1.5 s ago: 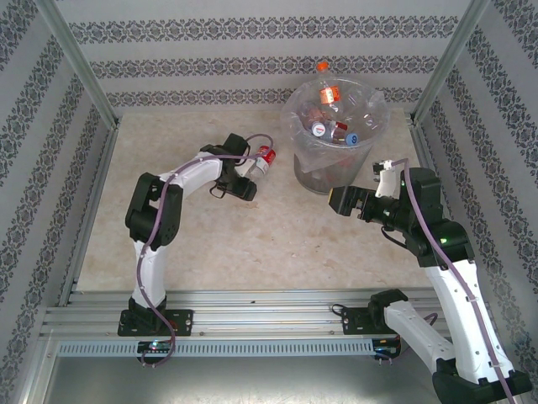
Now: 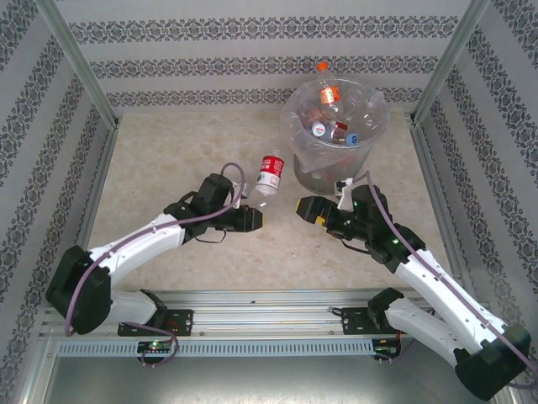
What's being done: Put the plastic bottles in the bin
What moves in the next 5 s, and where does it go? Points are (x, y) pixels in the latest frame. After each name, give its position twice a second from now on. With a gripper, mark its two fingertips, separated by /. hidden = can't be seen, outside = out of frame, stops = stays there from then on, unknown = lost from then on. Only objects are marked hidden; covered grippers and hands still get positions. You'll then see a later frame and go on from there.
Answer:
clear bottle with red label and red cap: (268, 181) (276, 183) (284, 185) (301, 172) (320, 147) (334, 123) (345, 105) (341, 113) stops
robot's left gripper: (257, 221)/(263, 221) (272, 235)/(278, 235) (274, 237)/(280, 238) (266, 230)/(286, 235) (261, 215)/(282, 226) (258, 216)/(280, 228) (257, 216)/(280, 227) (256, 215)/(279, 226) (253, 213)/(277, 225) (241, 193)/(269, 207) (214, 175)/(247, 190)
robot's right gripper: (296, 207)/(314, 218) (275, 207)/(295, 217) (277, 205)/(288, 211) (281, 201)/(291, 204) (330, 151)/(341, 155) (340, 114)/(349, 124) (336, 111)/(348, 124) (342, 107)/(359, 122) (348, 118)/(365, 130) (355, 138)/(383, 144) (373, 165)/(406, 170)

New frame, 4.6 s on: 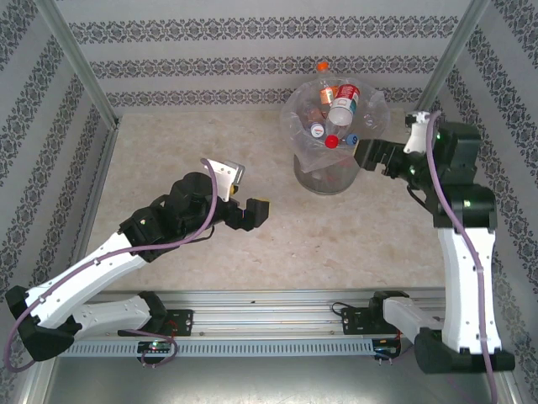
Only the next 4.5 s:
robot's left gripper: (238, 188)/(267, 202) (208, 177)/(242, 191) (170, 184)/(205, 188) (158, 202)/(191, 203) (156, 201)/(189, 201) (156, 202)/(189, 202) (154, 200)/(184, 199) (155, 192)/(184, 192) (159, 185)/(187, 185) (159, 185)/(187, 185)
robot's right gripper: (359, 145)/(389, 149) (372, 170)/(405, 176) (370, 186)/(403, 192) (357, 194)/(388, 197) (356, 188)/(386, 191) (353, 183)/(382, 186) stops

